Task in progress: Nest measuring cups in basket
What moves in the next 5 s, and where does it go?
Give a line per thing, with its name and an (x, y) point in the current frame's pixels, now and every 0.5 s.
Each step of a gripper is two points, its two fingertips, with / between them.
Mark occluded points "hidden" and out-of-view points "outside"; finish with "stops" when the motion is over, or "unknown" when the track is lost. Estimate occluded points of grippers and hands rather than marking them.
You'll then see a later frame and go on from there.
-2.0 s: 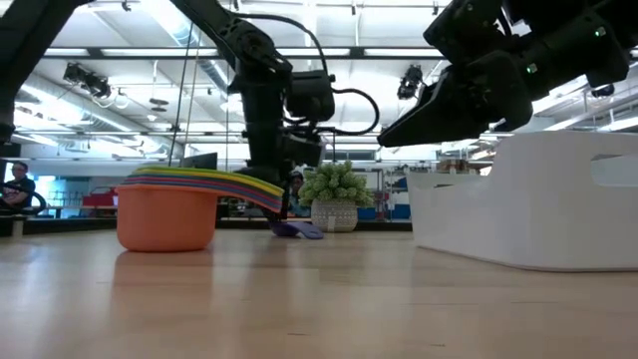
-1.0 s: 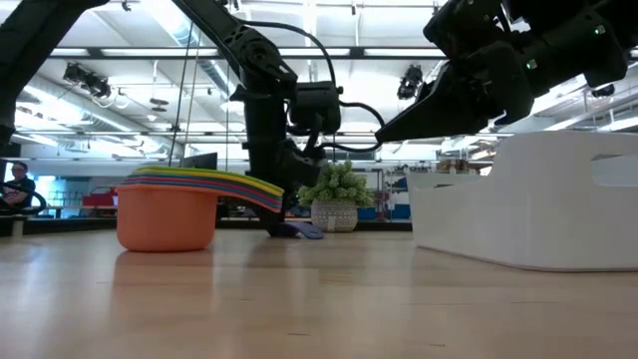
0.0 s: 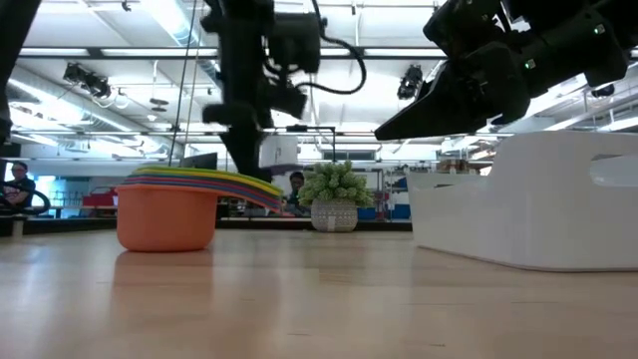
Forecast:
small purple measuring cup: (265, 188) (234, 155) (207, 95) (210, 87) (197, 153) (197, 177) stops
robot's left gripper: (253, 185)/(253, 186) (216, 164)/(215, 164) (187, 106)/(187, 105) (194, 101)/(194, 100) (172, 163)/(173, 163) (173, 166)/(175, 166) (225, 138)/(220, 139) (231, 133)/(222, 142) (179, 109)/(170, 114) (159, 91)/(150, 93) (163, 110)/(148, 112)
robot's right gripper: (378, 136)/(375, 136) (376, 130)/(373, 132) (377, 125)/(372, 129) (388, 114)/(378, 122) (397, 106)/(385, 115) (397, 104)/(384, 113) (390, 91)/(378, 104) (356, 81)/(354, 96) (277, 84)/(286, 97) (222, 116)/(244, 128) (226, 127)/(250, 138)

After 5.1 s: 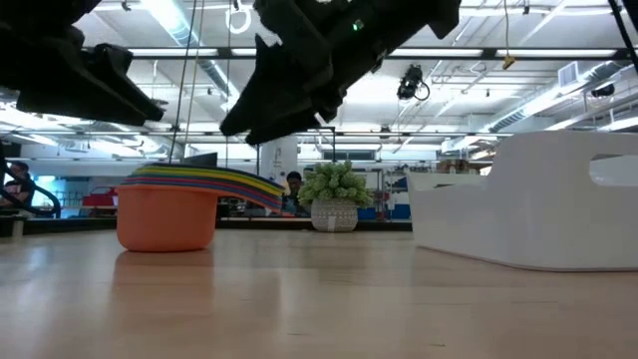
small purple measuring cup: (197, 177) (197, 177) (197, 177) (199, 177) (202, 177) (224, 181) (209, 177) (203, 177) (209, 177) (223, 178) (238, 179)
stack of colorful measuring cups with orange outer cup: (183, 206) (183, 206) (183, 206) (185, 206) (188, 206) (208, 201) (193, 204) (189, 206) (195, 206) (211, 206) (221, 203)
robot's left gripper: (160, 115)/(144, 118) (142, 123)/(121, 118) (114, 181)/(79, 168) (123, 216)/(92, 212) (147, 222)/(117, 219) (166, 229)/(140, 227) (156, 244)/(125, 248) (135, 239)/(93, 236) (161, 211)/(130, 207) (177, 223)/(149, 220) (190, 227)/(162, 227)
robot's right gripper: (225, 132)/(249, 143) (210, 126)/(234, 142) (212, 127)/(233, 142) (215, 134)/(235, 149) (219, 178)/(238, 186) (242, 200)/(256, 203) (230, 184)/(244, 189) (230, 167)/(245, 175) (230, 166)/(245, 175) (245, 180)/(259, 180) (266, 196)/(273, 198)

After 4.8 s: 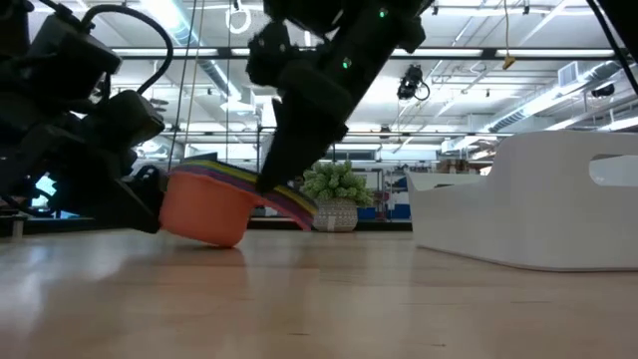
small purple measuring cup: (239, 179) (237, 179) (222, 179) (222, 179) (222, 179) (222, 179) (223, 179) (225, 177) (227, 167) (242, 137) (288, 109)
stack of colorful measuring cups with orange outer cup: (222, 202) (220, 203) (209, 206) (209, 206) (209, 206) (209, 206) (209, 206) (210, 204) (214, 195) (229, 170) (274, 142)
robot's left gripper: (186, 229)/(158, 228) (179, 238)/(148, 240) (171, 222)/(137, 218) (170, 219)/(134, 215) (170, 219)/(135, 214) (169, 220)/(135, 214) (169, 220)/(135, 214) (166, 224)/(131, 219) (162, 228)/(126, 222) (157, 234)/(121, 228) (156, 234)/(120, 229)
robot's right gripper: (259, 189)/(267, 191) (261, 191)/(268, 193) (255, 152)/(263, 160) (242, 124)/(250, 136) (245, 164)/(252, 169) (262, 198)/(265, 198) (263, 198)/(264, 199) (267, 200)/(268, 201) (270, 178)/(271, 180) (288, 152)/(288, 156) (323, 144)/(323, 149)

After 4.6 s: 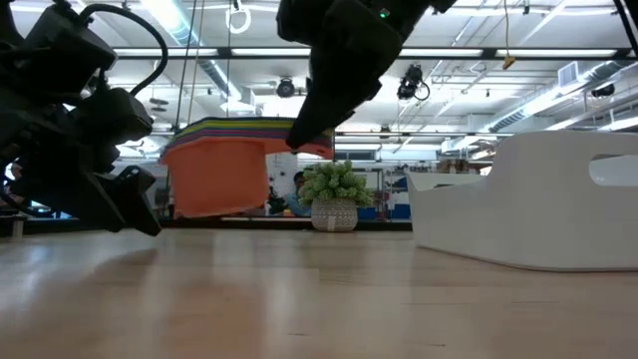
small purple measuring cup: (246, 131) (298, 103) (350, 76) (416, 66) (471, 69) (509, 83) (521, 121) (527, 145) (528, 159) (528, 174) (534, 172)
stack of colorful measuring cups with orange outer cup: (233, 164) (284, 137) (334, 110) (397, 101) (453, 105) (493, 117) (504, 157) (510, 181) (512, 194) (514, 207) (520, 207)
robot's left gripper: (156, 234)/(120, 228) (156, 234)/(120, 229) (156, 234)/(120, 229) (166, 221)/(131, 213) (197, 172)/(165, 157) (208, 157)/(182, 143) (208, 157)/(181, 146) (207, 161)/(180, 151) stops
robot's right gripper: (291, 145)/(291, 149) (330, 139)/(331, 144) (394, 95)/(394, 105) (459, 83)/(458, 95) (519, 86)/(520, 97) (546, 92)/(556, 103) (547, 140)/(565, 146) (550, 168)/(571, 170) (551, 184)/(567, 183) (577, 194)/(588, 190) (577, 181)/(594, 178)

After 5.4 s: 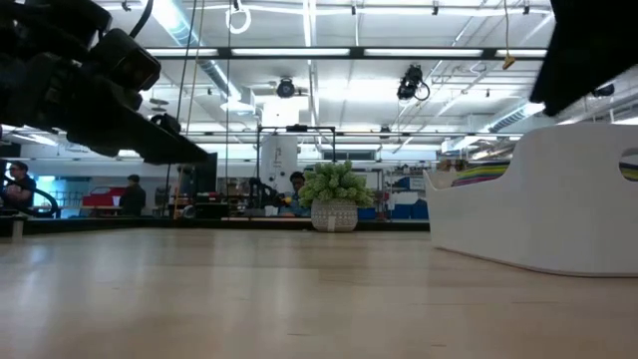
robot's left gripper: (207, 158)/(178, 145) (205, 115)/(179, 96) (197, 87)/(176, 69) (189, 64)/(176, 50) (179, 39)/(176, 35) (166, 47)/(165, 46) (158, 55)/(158, 55) (162, 74)/(162, 73) (151, 59)/(151, 58) stops
robot's right gripper: (540, 110)/(554, 119) (514, 87)/(521, 104) (474, 75)/(475, 96) (460, 43)/(454, 61) (458, 27)/(455, 32) (471, 20)/(471, 21) (492, 28)/(491, 28) (500, 43)/(500, 43) (494, 79)/(493, 80) stops

